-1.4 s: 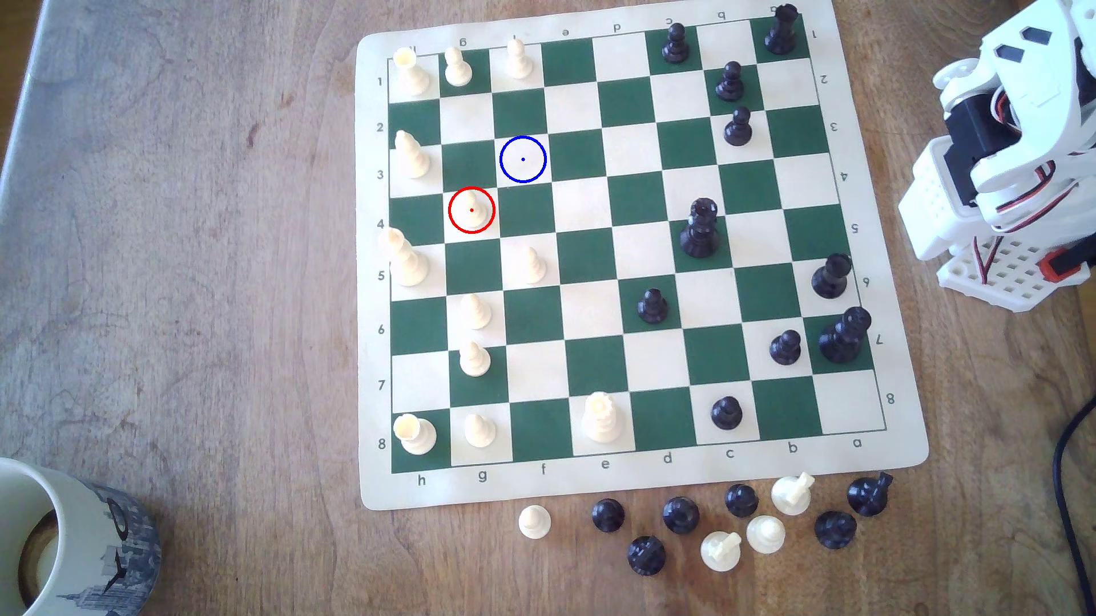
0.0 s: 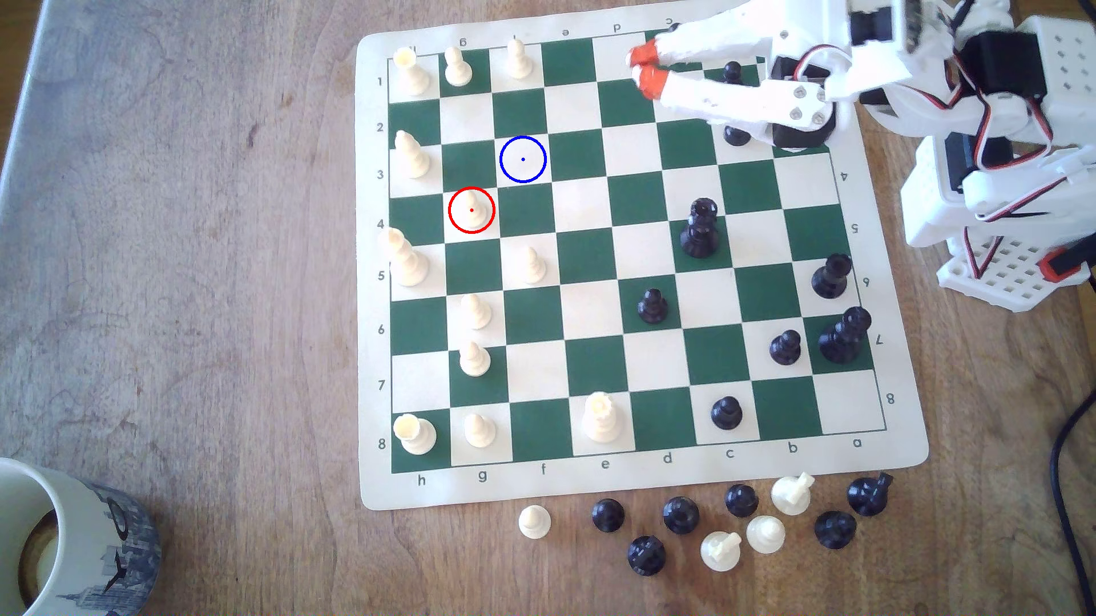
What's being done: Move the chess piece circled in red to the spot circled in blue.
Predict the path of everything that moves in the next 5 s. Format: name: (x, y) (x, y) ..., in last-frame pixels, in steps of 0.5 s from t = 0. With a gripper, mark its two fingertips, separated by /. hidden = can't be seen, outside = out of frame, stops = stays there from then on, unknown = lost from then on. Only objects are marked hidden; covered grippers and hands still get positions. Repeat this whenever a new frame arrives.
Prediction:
white pawn: (474, 207) (474, 207) (474, 207) (474, 207) (474, 207) (474, 207) (474, 207) (474, 207) (472, 206) (469, 194) (502, 167)
gripper: (633, 88)/(633, 87) (567, 122)/(567, 121) (502, 189)/(503, 178) (492, 212)/(495, 191) (475, 210)/(480, 187) (470, 212)/(475, 188) (456, 215)/(461, 191) (452, 217)/(456, 195) (454, 211)/(456, 199) (440, 209)/(442, 200) (486, 171)/(488, 162)

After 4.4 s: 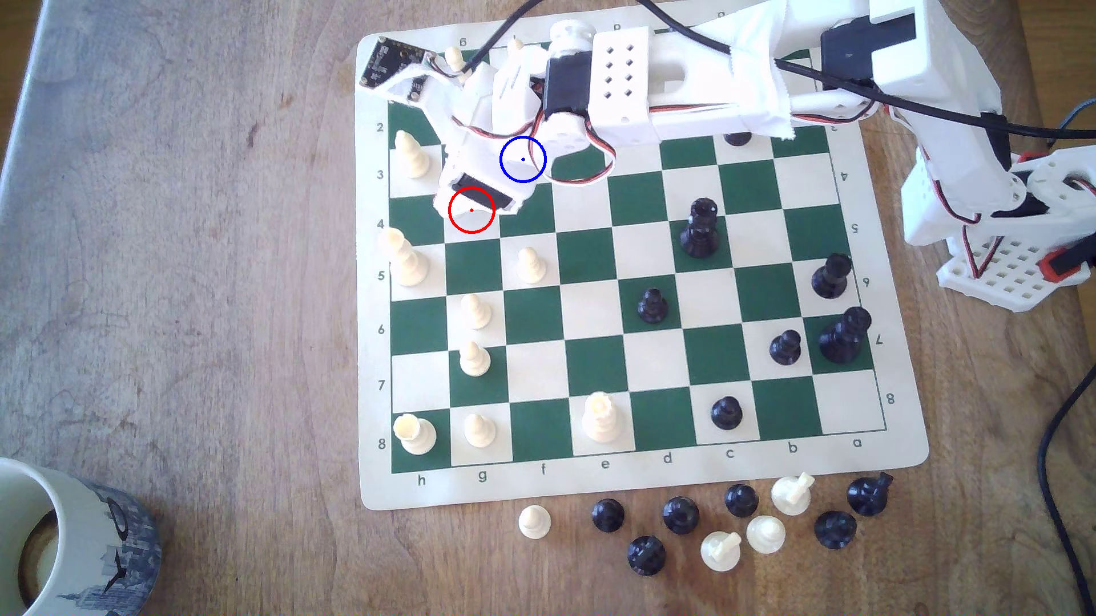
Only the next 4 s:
white pawn: (462, 200) (497, 171) (526, 151) stops
gripper: (435, 208)/(436, 199) (474, 176)/(476, 167) (496, 160)/(498, 151) (497, 160)/(498, 151) (501, 158)/(503, 149) (506, 171)/(507, 162) (508, 169)/(509, 160) (513, 163)/(514, 154) (511, 159)/(514, 136)

